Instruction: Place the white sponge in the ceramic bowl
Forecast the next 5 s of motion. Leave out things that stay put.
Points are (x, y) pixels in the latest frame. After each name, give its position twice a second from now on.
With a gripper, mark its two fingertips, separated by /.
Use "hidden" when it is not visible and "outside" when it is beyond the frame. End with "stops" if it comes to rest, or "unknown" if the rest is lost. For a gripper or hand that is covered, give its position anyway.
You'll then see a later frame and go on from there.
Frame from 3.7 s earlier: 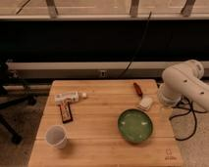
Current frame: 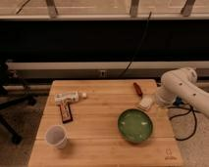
robot's right gripper: (156, 119)/(150, 98) (157, 119)/(149, 99) (158, 118)/(147, 99) (157, 115)/(144, 98) (156, 111)/(141, 97) (154, 112)/(138, 100) (151, 114)/(137, 104) (146, 111)/(141, 107) (144, 108)/(143, 108) stops

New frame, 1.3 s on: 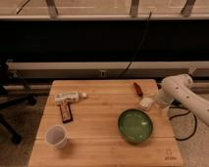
robot's right gripper: (158, 116)/(145, 99) (157, 112)/(142, 97) (155, 111)/(139, 98) (153, 113)/(136, 101) (148, 112)/(140, 107) (144, 108)/(143, 108) (144, 108)/(142, 107) (143, 108)/(142, 108) (142, 109)/(141, 109) (142, 110)/(140, 109) (142, 111)/(141, 111)

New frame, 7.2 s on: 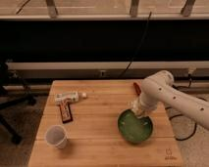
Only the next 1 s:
robot's right gripper: (140, 116)/(139, 116) (141, 116)/(138, 116) (147, 117)/(133, 115)

